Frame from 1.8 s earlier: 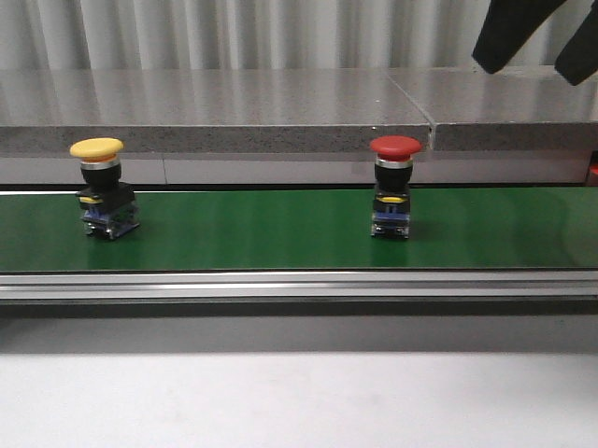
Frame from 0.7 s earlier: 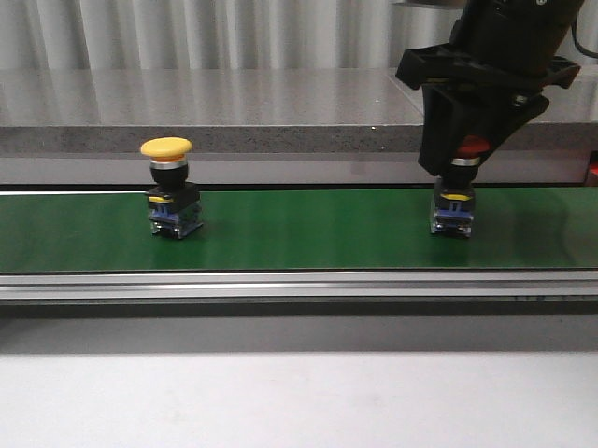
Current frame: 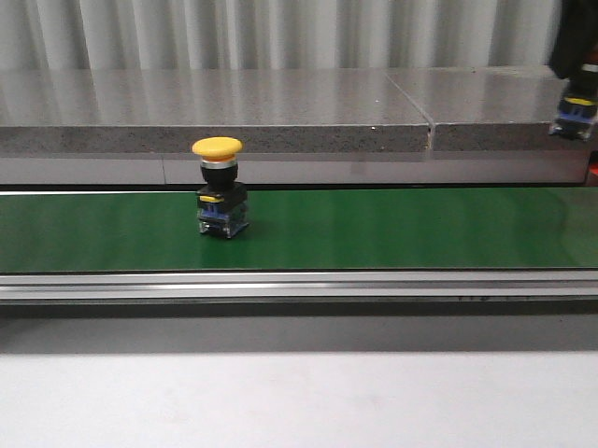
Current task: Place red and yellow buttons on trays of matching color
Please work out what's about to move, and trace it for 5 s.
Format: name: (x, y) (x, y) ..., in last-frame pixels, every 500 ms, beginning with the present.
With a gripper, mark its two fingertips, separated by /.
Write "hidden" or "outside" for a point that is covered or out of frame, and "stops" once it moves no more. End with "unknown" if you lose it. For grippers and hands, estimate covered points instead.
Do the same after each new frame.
yellow push button: (221, 188) (252, 188) (284, 187) (315, 187) (346, 186) (377, 186) (407, 185) (440, 185) (474, 184) (508, 184) (541, 177)
robot's right gripper: (572, 75)/outside outside outside outside outside outside outside outside outside (579, 86)/outside (538, 163)/outside

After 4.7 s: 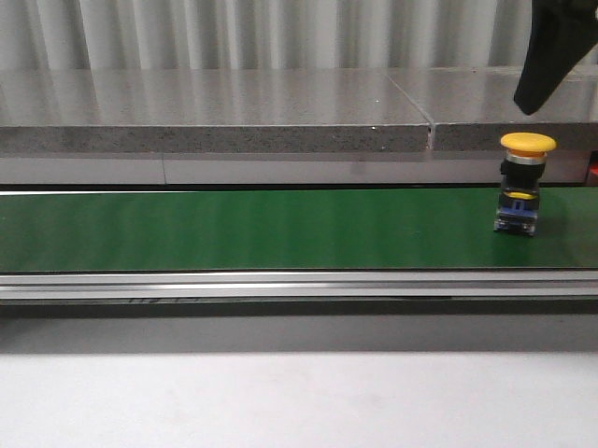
yellow push button: (521, 184) (549, 165) (570, 135) hidden hidden hidden hidden hidden hidden hidden hidden
robot's right gripper: (554, 111)/outside (553, 171)/(596, 173) (568, 120)/outside outside outside outside outside outside outside outside outside

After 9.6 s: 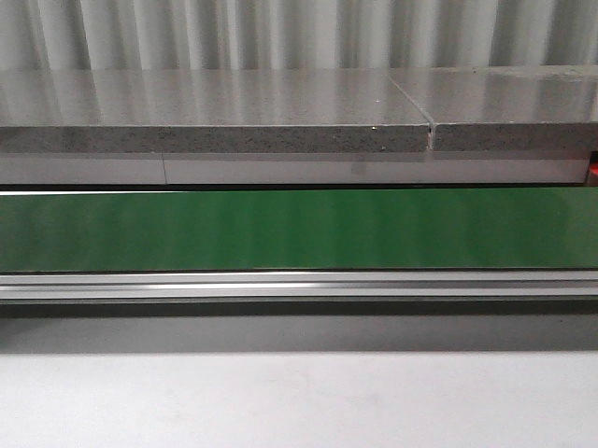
red push button: hidden hidden hidden hidden hidden hidden hidden (62, 191) (98, 190) (130, 190) (161, 190)

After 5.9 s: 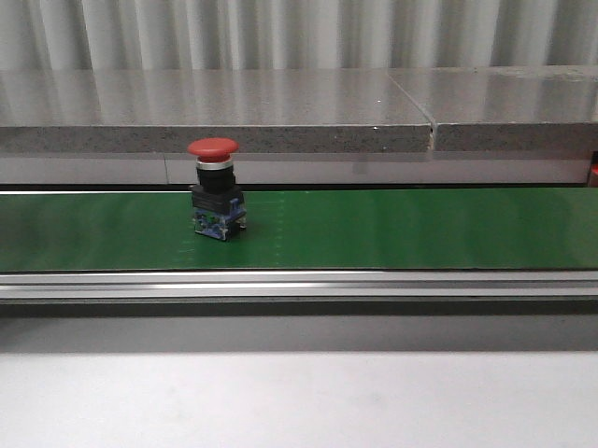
red push button: (217, 189) (249, 189) (280, 189) (313, 189) (344, 188) (377, 188) (408, 187) (424, 178) (550, 100) hidden hidden
yellow push button: hidden hidden (2, 188) (23, 186) (52, 186) (83, 185) (113, 185) (144, 184) (174, 184) (205, 184) (236, 183)
robot's right gripper: outside outside outside outside outside (468, 103)/(526, 100) (420, 166)/(468, 160) (414, 167)/(443, 162) (522, 79)/(558, 81) outside outside

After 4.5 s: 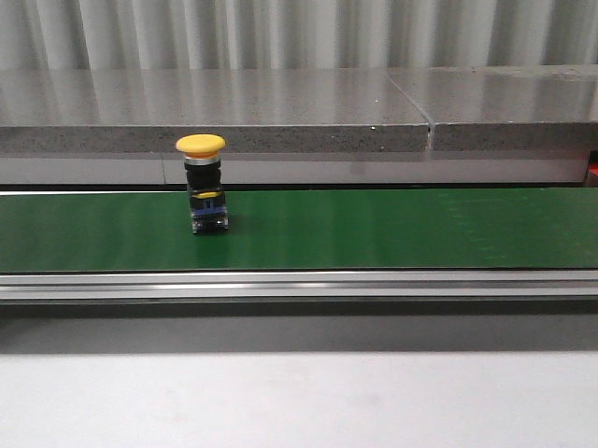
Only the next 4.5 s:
yellow push button: (205, 184) (236, 183) (267, 183) (299, 183) (331, 182) (363, 182) (396, 182) (428, 181) (462, 181) (494, 181)
robot's right gripper: outside outside outside outside outside outside outside outside outside (567, 66)/outside

